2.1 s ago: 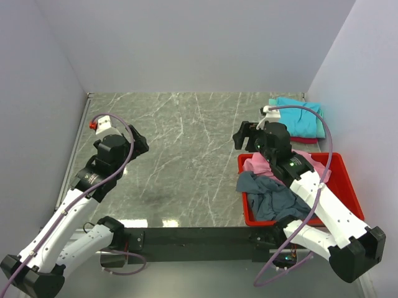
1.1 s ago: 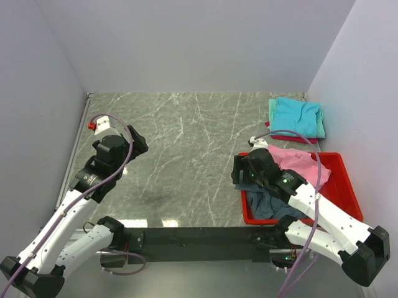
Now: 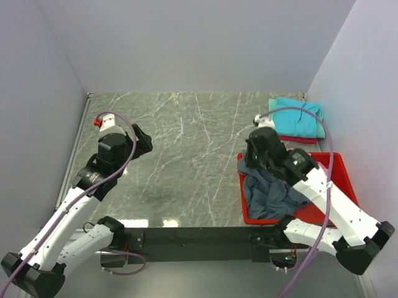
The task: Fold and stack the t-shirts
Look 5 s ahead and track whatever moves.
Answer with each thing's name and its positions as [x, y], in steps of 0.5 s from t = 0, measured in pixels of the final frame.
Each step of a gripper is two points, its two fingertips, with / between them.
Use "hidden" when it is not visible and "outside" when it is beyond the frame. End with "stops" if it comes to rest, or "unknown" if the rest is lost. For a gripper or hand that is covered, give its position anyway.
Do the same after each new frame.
slate blue t-shirt: [271, 188] [254, 153] [219, 131] [174, 158] [160, 178] [160, 178] [160, 178] [160, 178] [160, 178] [162, 176] [169, 167]
pink t-shirt: [289, 168] [289, 171] [286, 171] [280, 170] stops
robot's left gripper: [129, 145]/[149, 137] [140, 133]/[161, 127] [140, 111]/[162, 107] [110, 127]/[130, 115] [138, 150]/[158, 140] [141, 174]/[159, 163] [143, 177]/[160, 164] [142, 179]/[159, 166] [141, 180]/[159, 167] stops
robot's right gripper: [245, 158]/[245, 158] [244, 91]/[244, 91] [197, 66]/[197, 66] [147, 92]/[148, 91] [181, 147]/[198, 141] [188, 170]/[203, 165] [186, 174]/[199, 170] [194, 173]/[194, 173] [196, 174]/[205, 171] [197, 174]/[201, 173] [207, 161]/[207, 161]

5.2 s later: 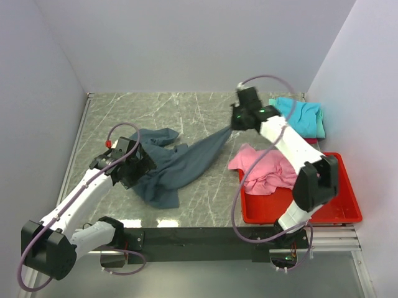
slate blue t-shirt: [172, 163] [181, 158] [181, 158] [179, 144] [177, 122] [172, 141] [168, 155] [167, 156] [167, 156] [168, 146] [171, 115]
robot's left gripper: [138, 181]/[155, 167] [141, 186]/[156, 174] [149, 190]/[160, 182] [151, 185]/[151, 185] [106, 103]/[106, 103] [117, 149]/[118, 148] [117, 159]/[127, 152] [102, 171]/[114, 161] [108, 172]/[119, 163] [117, 162]/[117, 162] [85, 80]/[85, 80]
robot's right gripper: [231, 127]/[231, 127] [246, 130]/[246, 130] [245, 130]/[245, 130] [245, 126]/[245, 126] [242, 86]/[242, 86] [241, 123]/[241, 123] [237, 137]/[237, 137] [234, 138]/[234, 138] [232, 139]/[232, 139] [229, 129]/[229, 129] [232, 71]/[232, 71]

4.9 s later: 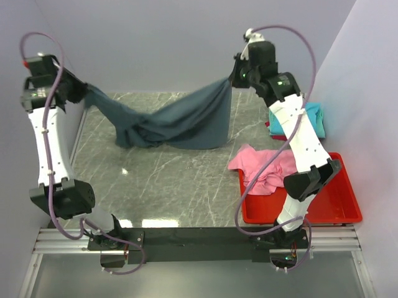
slate blue t-shirt: [172, 122] [157, 114] [168, 142] [162, 130] [156, 79] [172, 99] [172, 144] [167, 184] [169, 179] stops
robot's left gripper: [91, 89]/[91, 89] [70, 65]/[70, 65] [52, 62]/[52, 62] [84, 65]/[84, 65] [74, 26]/[74, 26] [69, 52]/[69, 52] [52, 61]/[52, 61] [107, 117]/[109, 115] [103, 117]/[117, 101] [105, 152]/[117, 138] [105, 155]/[116, 143]
robot's right gripper: [229, 77]/[229, 77] [240, 83]/[240, 83] [280, 83]/[280, 83] [234, 70]/[234, 70] [248, 31]/[248, 31] [268, 68]/[268, 68] [288, 86]/[288, 86] [232, 114]/[232, 114] [228, 105]/[238, 107] [220, 125]/[230, 126] [217, 126]/[226, 127]

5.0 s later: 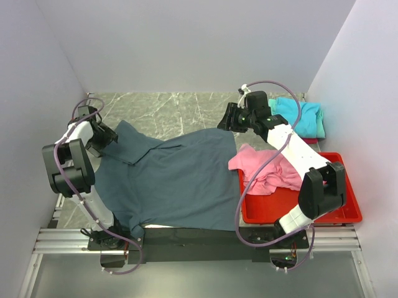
slate blue t-shirt: [169, 179] [169, 179] [169, 179] [169, 179] [167, 176] [166, 174] [166, 173] [164, 167] [161, 155] [161, 151] [161, 150]
robot's left gripper: [105, 155]/[116, 142] [107, 155]/[114, 148] [110, 150]/[110, 150] [108, 136]/[108, 136] [133, 100]/[133, 99] [131, 101]/[139, 86] [146, 137]/[157, 123] [144, 128]/[154, 115] [141, 114]/[148, 99] [145, 107]/[153, 94] [143, 112]/[156, 101]
robot's right gripper: [217, 126]/[226, 127] [217, 126]/[226, 127] [218, 126]/[226, 127] [217, 128]/[226, 129] [217, 131]/[226, 132] [213, 135]/[222, 136] [208, 144]/[217, 145] [204, 136]/[212, 137] [208, 120]/[216, 123] [214, 105]/[223, 109] [209, 114]/[219, 115]

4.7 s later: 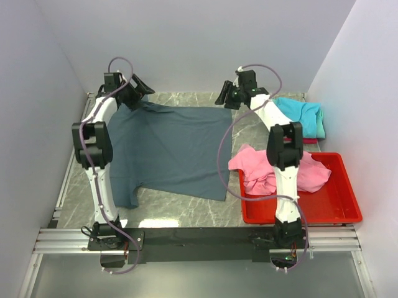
slate blue t-shirt: [161, 151] [161, 150] [161, 150] [165, 145] [166, 141] stops
robot's left gripper: [144, 104]/[154, 91] [145, 141]/[159, 129] [147, 145]/[161, 134] [155, 138]/[168, 128] [149, 132]/[164, 122] [122, 179]/[135, 162] [122, 195]/[133, 175] [126, 202]/[135, 184] [127, 190]/[127, 189] [124, 162]/[126, 161] [117, 165]/[130, 153]
robot's right gripper: [215, 103]/[224, 106] [205, 142]/[215, 142] [211, 144]/[221, 144] [215, 136]/[225, 136] [216, 132]/[226, 132] [216, 131]/[227, 131] [210, 141]/[221, 141] [209, 141]/[220, 141] stops

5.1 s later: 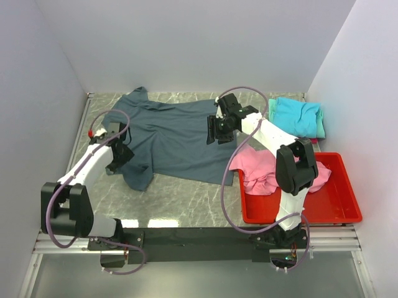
robot's left gripper: [116, 171]/[127, 160] [122, 172]/[133, 162] [137, 154]/[147, 145] [125, 150]/[135, 139] [124, 163]/[131, 155] [125, 162]/[130, 155] [128, 162]/[130, 159] [124, 157]/[126, 154] [122, 158]/[123, 157] [120, 161]/[121, 159] [119, 161]/[120, 160]
robot's right gripper: [207, 143]/[218, 143] [204, 144]/[215, 143] [203, 143]/[214, 142] [202, 142]/[213, 141] [201, 144]/[212, 143] [201, 145]/[212, 144] [201, 145]/[212, 144] [205, 150]/[216, 149] [218, 178]/[230, 176] [219, 178]/[231, 177] [220, 182]/[232, 181]

